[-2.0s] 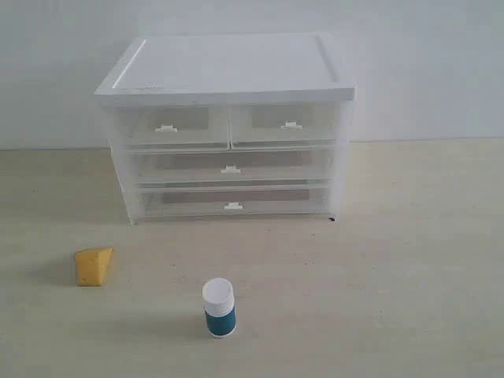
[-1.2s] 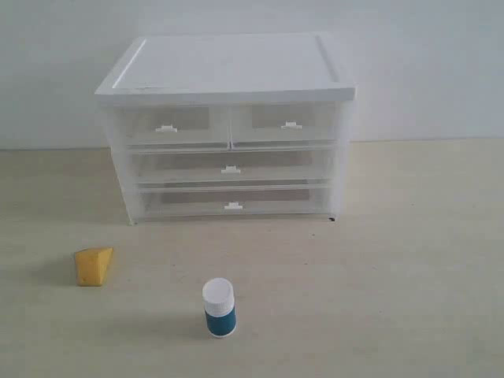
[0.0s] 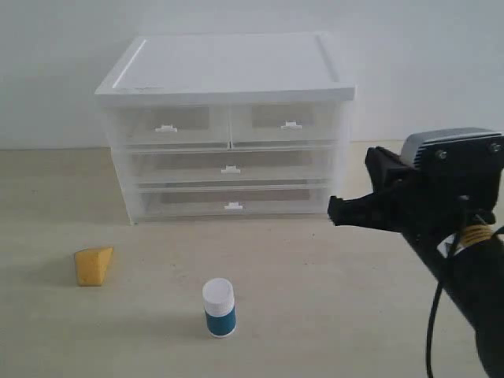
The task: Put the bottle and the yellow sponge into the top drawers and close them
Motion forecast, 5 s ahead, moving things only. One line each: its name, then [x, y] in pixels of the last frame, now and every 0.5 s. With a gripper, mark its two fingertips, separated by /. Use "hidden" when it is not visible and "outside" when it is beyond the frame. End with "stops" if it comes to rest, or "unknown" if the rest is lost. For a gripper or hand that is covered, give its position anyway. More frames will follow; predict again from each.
small clear plastic drawer: [284, 124] [284, 124] [284, 124] [284, 124] [284, 124] [284, 124] [284, 124] [284, 124] [284, 124] [284, 124] [290, 138]
robot's right gripper: [370, 158]/[370, 158] [314, 168]/[314, 168] [298, 157]/[298, 157] [293, 159]/[309, 157] [280, 147]/[326, 145] [270, 137]/[314, 135] [277, 133]/[323, 131] [278, 124]/[324, 121] [282, 122]/[312, 119] [282, 125]/[302, 123] [284, 150]/[307, 147]

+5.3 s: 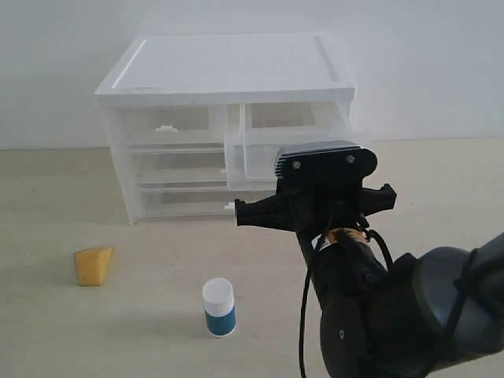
white bottle with teal label: [219, 308] [219, 308] [219, 308] hidden hidden hidden hidden [220, 307] [223, 302] [226, 297] [225, 287]
small clear plastic drawer: [293, 147] [295, 153] [297, 158] stops
robot's right gripper: [283, 164]/[307, 161] [281, 177]/[315, 174] [232, 227]/[301, 206] [232, 279]/[233, 278] [149, 336]/[149, 336] [237, 306]/[237, 306] [253, 298]/[262, 284] [231, 328]/[262, 277] [205, 316]/[238, 267] [207, 306]/[226, 280] [203, 298]/[218, 277]

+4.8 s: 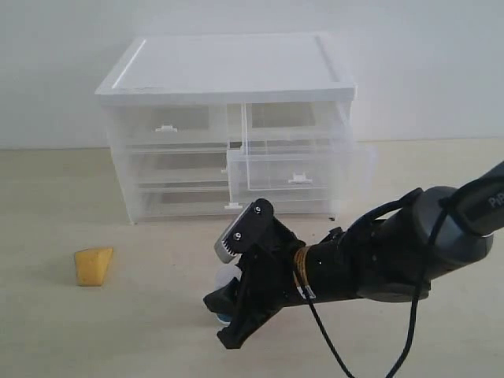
white bottle with teal label: [228, 295] [223, 270] [235, 207] [311, 87] [407, 126] [399, 185] [315, 127] [292, 121] [290, 126] [291, 125] [313, 150]
robot's right gripper: [209, 303]/[224, 283] [198, 286]/[215, 265] [175, 226]/[196, 204] [274, 80]/[303, 63] outside [351, 214]/[366, 184] [287, 126]/[292, 94] [286, 139]/[285, 111] [285, 140]/[284, 112] [289, 137]/[290, 110] [283, 142]/[285, 92]

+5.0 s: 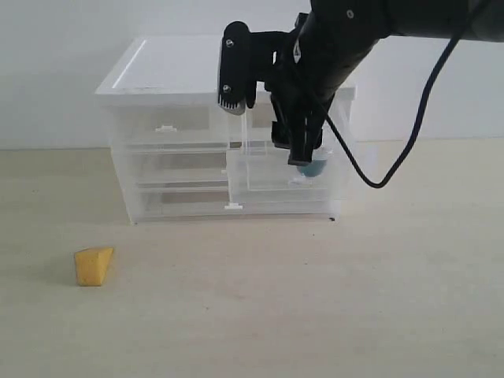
white bottle with teal label: [313, 150] [314, 153] [314, 153] [314, 153] [302, 152] [305, 153] [310, 153] [315, 154] [318, 155] [334, 154] [327, 155]
robot's right gripper: [283, 142]/[285, 92] [289, 89]/[312, 40] [374, 60]/[375, 59] [344, 115]/[345, 114] [318, 124]/[319, 124] [309, 105]/[310, 105] [348, 127]/[349, 127] [310, 130]/[311, 130] [282, 104]/[283, 104] [325, 122]/[326, 121] [344, 86]/[345, 86]

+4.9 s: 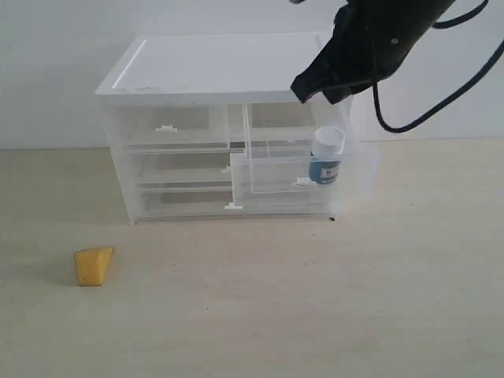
white bottle with teal label: [327, 155] [327, 155] [306, 155] [285, 168] [281, 170] [281, 170] [277, 149] [276, 141] [276, 134] [274, 124] [274, 120]
small clear plastic drawer: [300, 161] [300, 161] [300, 161] [300, 161] [300, 161] [300, 161] [295, 144] [292, 139] [289, 133] [286, 127] [285, 124]
robot's right gripper: [332, 93]/[333, 92] [349, 127]/[350, 126] [306, 128]/[307, 128] [298, 110]/[299, 109] [333, 161]/[334, 161] [307, 186]/[308, 186] [290, 155]/[291, 155] [285, 125]/[286, 125] [289, 141]/[290, 141] [282, 118]/[283, 117] [278, 107]/[279, 107]

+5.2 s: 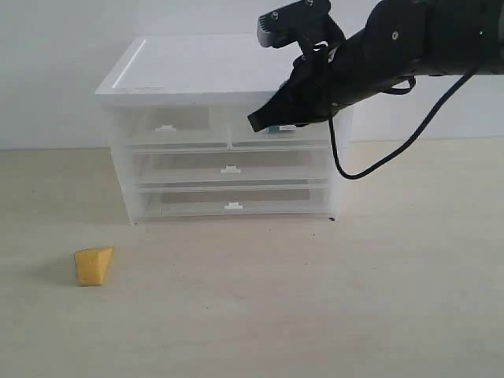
robot's right gripper: [280, 115]/[280, 115] [391, 144]/[392, 144] outside outside outside outside outside outside outside stops

